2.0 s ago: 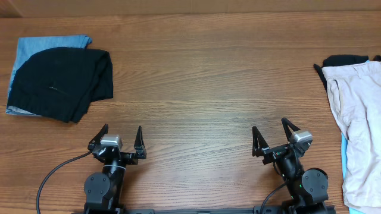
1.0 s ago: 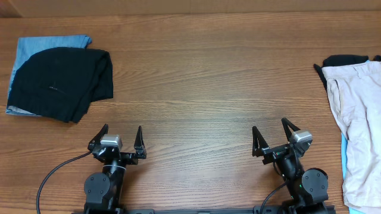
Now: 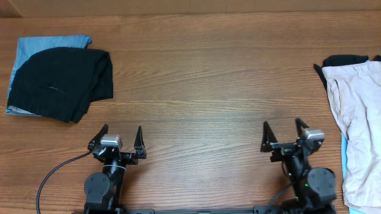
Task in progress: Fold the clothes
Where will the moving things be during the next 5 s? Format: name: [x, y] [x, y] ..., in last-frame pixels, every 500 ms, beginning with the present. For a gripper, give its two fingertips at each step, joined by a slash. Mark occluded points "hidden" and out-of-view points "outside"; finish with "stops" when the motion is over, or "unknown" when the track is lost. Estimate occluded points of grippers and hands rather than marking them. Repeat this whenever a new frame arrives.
beige shorts: [366, 127] [366, 127] [366, 127] [366, 127] [366, 127] [366, 127] [362, 124] [343, 109] [324, 94] [231, 90] [222, 91]
robot's right gripper: [265, 123]/[295, 120] [286, 73]/[323, 77] [318, 56]/[347, 62] [327, 68]/[350, 70] [329, 75]/[352, 76] [326, 77]/[351, 78] [339, 75]/[340, 75] [369, 53]/[370, 54] [299, 16]/[301, 16] [172, 71]/[172, 71] [165, 81]/[190, 63]

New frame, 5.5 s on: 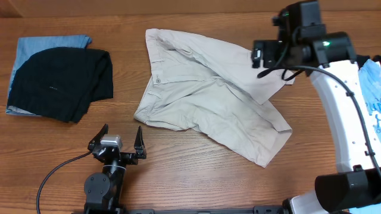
robot's left gripper: [108, 125]/[139, 127] [96, 125]/[129, 124] [99, 114]/[135, 119] [119, 106]/[145, 108] [136, 114]/[151, 117] [134, 110]/[153, 113] [141, 112]/[145, 113] stops
robot's right gripper: [254, 58]/[285, 59] [259, 57]/[290, 60] [259, 57]/[290, 60] [259, 58]/[290, 60] [259, 58]/[290, 60] [259, 58]/[290, 60] [259, 58]/[290, 60] [258, 54]/[290, 56] [260, 67]/[284, 69] [251, 89]/[268, 88] [242, 89]/[258, 85]

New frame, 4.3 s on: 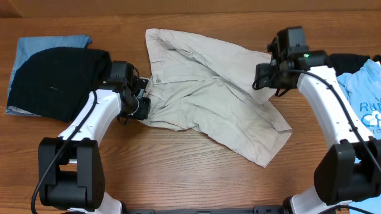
beige shorts: [214, 92] [214, 92] [214, 92] [214, 92] [214, 91] [216, 88] [219, 85] stops
robot's left gripper: [142, 112]/[146, 113] [142, 112]/[147, 112] [141, 110]/[148, 111] [141, 110]/[148, 111] [141, 110]/[148, 111] [141, 110]/[148, 111] [141, 111]/[148, 112] [141, 108]/[149, 109] [141, 106]/[149, 106] stops
robot's right gripper: [255, 82]/[273, 82] [243, 92]/[258, 89] [241, 93]/[257, 88] [242, 93]/[251, 90] [254, 74]/[254, 74] [268, 40]/[268, 39] [267, 38]/[287, 36] [273, 31]/[296, 29] [254, 52]/[254, 52] [278, 42]/[278, 42] [278, 32]/[278, 32]

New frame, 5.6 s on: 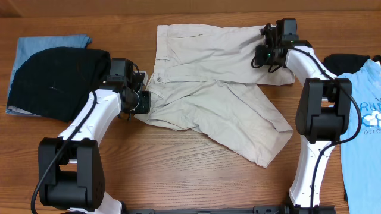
beige shorts: [220, 84] [221, 84] [221, 84] [221, 84] [221, 84] [221, 84] [221, 84] [221, 84] [221, 84] [221, 84] [232, 86]
robot's left gripper: [141, 105]/[149, 106] [141, 105]/[149, 105] [137, 100]/[157, 100] [138, 93]/[163, 92] [139, 89]/[163, 89] [134, 80]/[160, 80] [129, 83]/[156, 83] [129, 85]/[156, 84] stops
robot's right gripper: [259, 57]/[259, 57] [295, 49]/[295, 49] [286, 32]/[286, 32] [272, 43]/[272, 43] [289, 37]/[289, 37] [297, 45]/[312, 48] [284, 59]/[294, 60] [282, 65]/[292, 66] [284, 63]/[293, 64] [289, 67]/[289, 67] [303, 67]/[312, 69]

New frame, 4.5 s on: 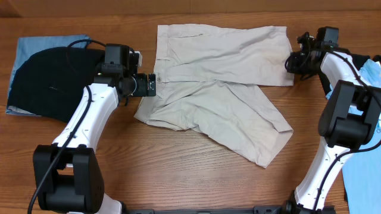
beige shorts: [221, 84] [232, 86] [232, 86] [232, 86] [232, 86] [232, 86] [232, 86] [232, 86] [232, 86] [234, 85] [236, 84]
robot's left gripper: [127, 86]/[154, 85] [126, 86]/[153, 85] [125, 94]/[148, 88] [126, 94]/[149, 88] [125, 92]/[148, 87] [124, 93]/[147, 88] [124, 93]/[147, 88] [124, 92]/[147, 87] [134, 88]/[157, 86] [133, 88]/[157, 85] [130, 84]/[154, 82]
robot's right gripper: [289, 67]/[289, 67] [303, 67]/[312, 69] [316, 54]/[330, 65] [304, 81]/[320, 94] [285, 121]/[301, 136] [260, 140]/[278, 153] [257, 153]/[277, 168] [263, 145]/[283, 161] [275, 132]/[291, 144] [286, 126]/[288, 127] [295, 108]/[301, 113]

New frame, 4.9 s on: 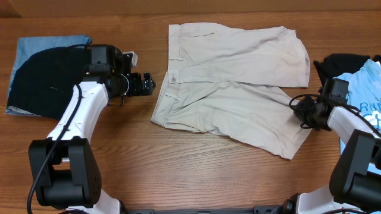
beige shorts: [236, 84] [236, 84] [236, 84] [236, 84] [232, 84] [217, 84] [208, 84] stops
robot's left gripper: [131, 87]/[155, 85] [135, 68]/[151, 67] [158, 73]/[158, 73] [171, 67]/[171, 67] [175, 79]/[175, 79] [151, 77]/[151, 77] [127, 62]/[145, 58] [127, 74]/[154, 67] stops
robot's right gripper: [298, 112]/[300, 114] [307, 71]/[325, 86] [301, 73]/[324, 91] [301, 74]/[324, 91] [301, 74]/[324, 91] [301, 74]/[324, 91] [301, 74]/[324, 91] [297, 85]/[316, 101] [279, 122]/[280, 123] [274, 124]/[281, 129] [268, 118]/[280, 127]

